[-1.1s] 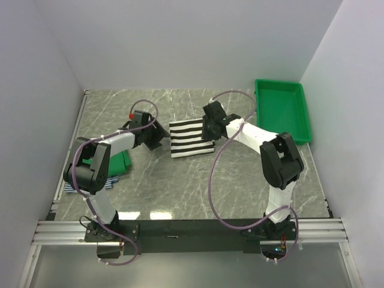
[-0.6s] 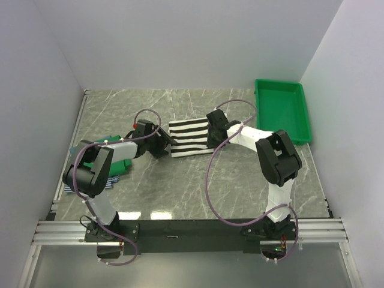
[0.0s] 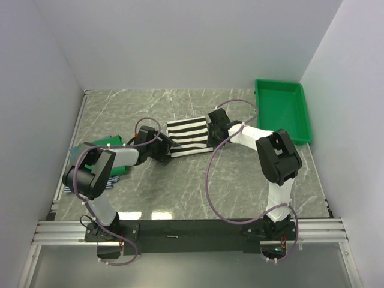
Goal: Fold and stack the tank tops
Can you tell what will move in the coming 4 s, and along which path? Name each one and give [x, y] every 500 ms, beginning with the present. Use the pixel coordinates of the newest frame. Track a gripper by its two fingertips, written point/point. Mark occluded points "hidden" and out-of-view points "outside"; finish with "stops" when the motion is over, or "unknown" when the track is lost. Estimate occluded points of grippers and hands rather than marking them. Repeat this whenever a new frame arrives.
black-and-white striped tank top: [189, 137] [189, 137] [185, 137] [176, 139] [152, 143] [121, 146] [108, 148] [106, 155] [106, 155]
robot's left gripper: [174, 158]/[180, 146] [172, 152]/[176, 143] [171, 146]/[174, 141] [163, 142]/[163, 142] [132, 141]/[132, 141] [111, 138]/[111, 138] [88, 143]/[88, 143] [81, 167]/[87, 157] [74, 150]/[85, 132]
robot's right gripper: [208, 145]/[211, 145] [208, 145]/[210, 145] [208, 144]/[210, 145] [205, 146]/[213, 147] [200, 143]/[208, 144] [197, 144]/[205, 145] [196, 145]/[203, 145] stops

